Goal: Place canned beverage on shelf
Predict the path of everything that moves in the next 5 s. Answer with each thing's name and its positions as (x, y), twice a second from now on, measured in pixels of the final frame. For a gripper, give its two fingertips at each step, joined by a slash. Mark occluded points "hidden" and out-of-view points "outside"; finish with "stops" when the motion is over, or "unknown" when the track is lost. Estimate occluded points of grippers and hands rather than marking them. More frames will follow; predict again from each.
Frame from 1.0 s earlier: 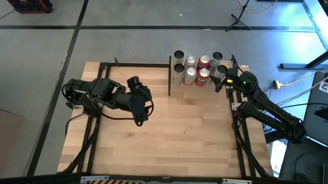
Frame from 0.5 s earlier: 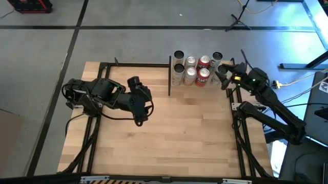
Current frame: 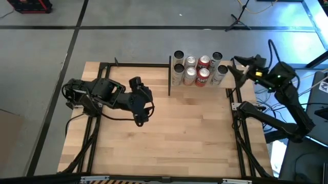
robot's left gripper: (151, 93)/(154, 106) (155, 94)/(157, 107) (155, 88)/(156, 101) (141, 82)/(142, 95) (133, 87)/(135, 98) (139, 94)/(139, 105) (137, 96)/(137, 107) (132, 96)/(132, 106) (130, 96)/(130, 106) stops
robot's right gripper: (227, 65)/(233, 57) (222, 75)/(222, 66) (201, 90)/(201, 86) (212, 86)/(211, 85) (207, 91)/(207, 90) (204, 96)/(204, 96) (211, 97)/(211, 96) (211, 98)/(211, 97) (206, 101)/(206, 100) (204, 104)/(204, 103) (205, 105)/(205, 104)

